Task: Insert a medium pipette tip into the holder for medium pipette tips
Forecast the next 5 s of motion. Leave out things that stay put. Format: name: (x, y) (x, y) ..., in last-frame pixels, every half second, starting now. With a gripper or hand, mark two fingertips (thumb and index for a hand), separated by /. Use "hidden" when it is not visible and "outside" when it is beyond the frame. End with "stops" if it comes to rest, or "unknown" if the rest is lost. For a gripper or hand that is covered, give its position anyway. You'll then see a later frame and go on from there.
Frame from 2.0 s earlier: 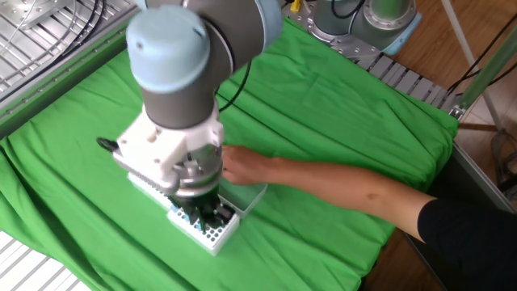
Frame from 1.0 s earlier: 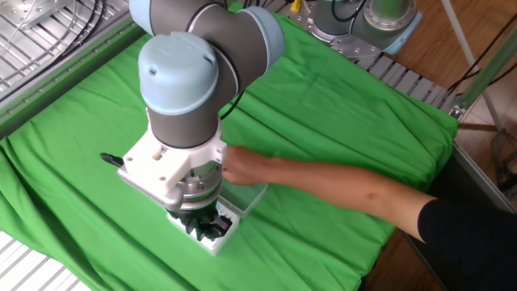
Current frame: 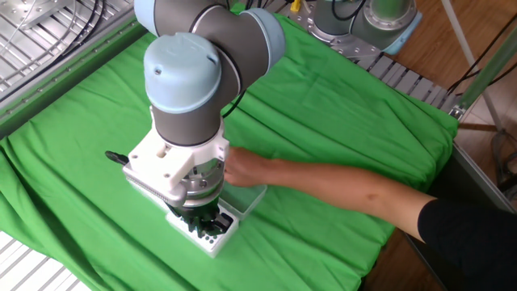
white pipette tip box with clear lid: (217, 209) (217, 209) (217, 207) (218, 205) (218, 205) (218, 205) (218, 207) (215, 212) (211, 219) (206, 226) (206, 226)
blue pipette tip: hidden hidden hidden hidden hidden (197, 212) (193, 198) (184, 184) (173, 172) (162, 160) (162, 161)
blue pipette tip: hidden hidden hidden hidden hidden hidden (219, 208) (215, 213) (208, 221) (202, 230) (202, 230)
blue pipette tip: hidden hidden hidden (188, 213) (188, 214) (188, 215) (188, 218) (183, 222) (175, 227) (168, 232) (168, 232)
blue pipette tip: hidden hidden hidden hidden hidden hidden (199, 207) (195, 211) (189, 217) (183, 223) (183, 223)
human hand: (221, 175)/(212, 159) (222, 175)/(213, 159) (222, 173)/(213, 157) (222, 172)/(213, 156) (221, 171)/(213, 155) (219, 170)/(213, 155) (219, 171)/(211, 157) (218, 176)/(209, 163) (216, 183)/(206, 173) (215, 190)/(204, 183) (239, 182)/(230, 177)
gripper: (205, 234)/(195, 228) (203, 232)/(200, 230) (201, 223)/(200, 223) (202, 217)/(202, 217) (200, 215)/(200, 215) (200, 208)/(199, 208) (197, 197)/(197, 197) (182, 166)/(181, 166) (169, 151)/(168, 151) (164, 153)/(163, 153) (162, 154)/(161, 154)

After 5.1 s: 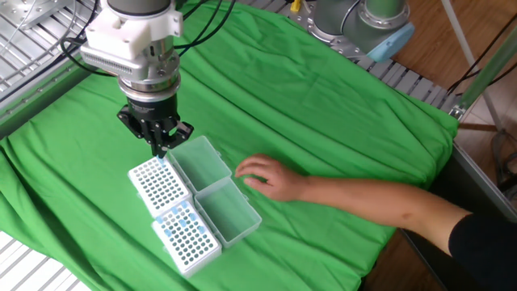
human hand: (244, 180)/(235, 175) (243, 180)/(235, 177) (243, 179)/(236, 177) (243, 179)/(237, 178) (243, 178)/(239, 179) (244, 190)/(238, 190) (245, 205)/(237, 204) (246, 202)/(243, 202) (247, 198)/(246, 194) (246, 201)/(245, 199) (245, 201)/(244, 199)
gripper: (162, 154)/(161, 154) (162, 152)/(161, 152) (164, 150)/(164, 150) (172, 153)/(162, 150) (176, 154)/(162, 151) (183, 164)/(167, 160) (201, 188)/(186, 183) (215, 215)/(201, 208) (218, 231)/(204, 224) (217, 235)/(205, 228) (214, 234)/(202, 227)

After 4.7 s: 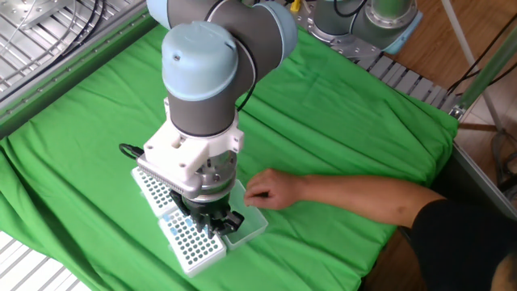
blue pipette tip: (207, 230) (205, 230) (204, 232) (204, 229) (205, 225) (205, 221) (203, 212) (195, 196) (178, 176) (167, 163) (168, 163)
human hand: (246, 201)/(245, 199) (245, 201)/(244, 199) (245, 202)/(243, 200) (245, 200)/(243, 198) (245, 198)/(243, 195) (245, 196)/(243, 192) (245, 198)/(243, 194) (245, 198)/(243, 194) (243, 192)/(238, 183) (241, 188)/(233, 177) (237, 187)/(229, 176)
gripper: (216, 235)/(203, 228) (213, 235)/(201, 228) (211, 236)/(201, 230) (208, 232)/(205, 230) (209, 226)/(208, 225) (210, 216)/(210, 216) (210, 206)/(209, 206) (193, 185)/(193, 185) (173, 168)/(172, 168) (168, 157)/(168, 157) (168, 156)/(167, 156)

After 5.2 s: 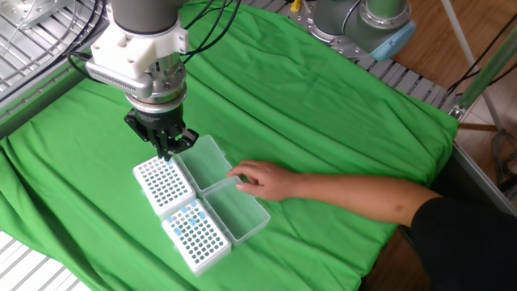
human hand: (236, 186)/(227, 175) (236, 188)/(227, 178) (237, 189)/(226, 180) (237, 187)/(226, 179) (237, 185)/(226, 178) (237, 183)/(230, 176) (239, 182)/(237, 174) stops
gripper: (167, 156)/(167, 156) (166, 158)/(166, 158) (166, 160)/(165, 160) (173, 164)/(162, 160) (178, 166)/(163, 162) (182, 179)/(168, 174) (193, 203)/(179, 197) (193, 222)/(180, 215) (189, 231)/(176, 225) (186, 235)/(174, 229) (186, 237)/(176, 231)

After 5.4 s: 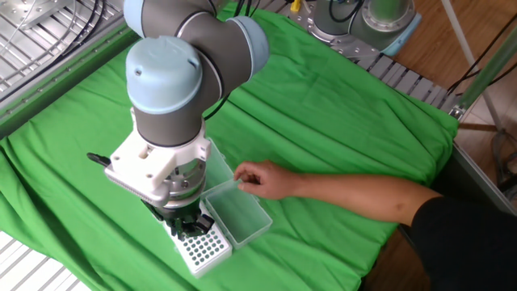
white pipette tip box with clear lid: (217, 227) (218, 223) (218, 220) (219, 222) (219, 223) (220, 223) (220, 224) (221, 224) (221, 224) (224, 221) (225, 215)
blue pipette tip: (178, 234) (179, 224) (180, 218) (176, 221) (174, 221) (174, 212) (173, 194) (168, 172) (163, 168) stops
human hand: (238, 187)/(235, 179) (241, 182)/(234, 176) (243, 180)/(235, 175) (244, 181)/(236, 176) (245, 181)/(237, 176) (238, 176)/(231, 168) (220, 164)/(218, 147) (206, 147)/(198, 137) (249, 192)/(242, 168) (258, 193)/(249, 175) (254, 182)/(244, 171)
gripper: (182, 233)/(181, 232) (183, 224)/(183, 223) (185, 213)/(185, 212) (181, 219)/(180, 219) (179, 219)/(178, 219) (181, 210)/(180, 210) (177, 186)/(176, 186) (173, 167)/(172, 167) (168, 159)/(167, 159) stops

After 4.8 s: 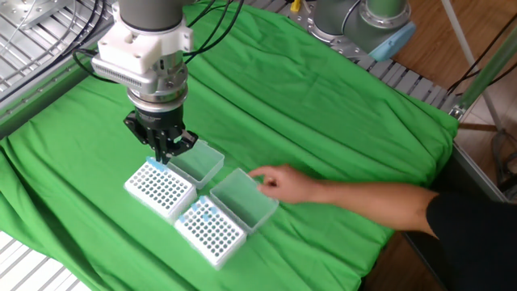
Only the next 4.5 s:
human hand: (258, 187)/(247, 175) (249, 177)/(241, 167) (250, 178)/(240, 168) (251, 180)/(240, 168) stops
gripper: (165, 160)/(165, 160) (171, 163)/(162, 160) (177, 166)/(163, 162) (190, 182)/(176, 177) (206, 205)/(195, 199) (214, 219)/(203, 213) (210, 221)/(198, 214) (207, 220)/(196, 214) (204, 218)/(198, 215) (202, 212)/(202, 212)

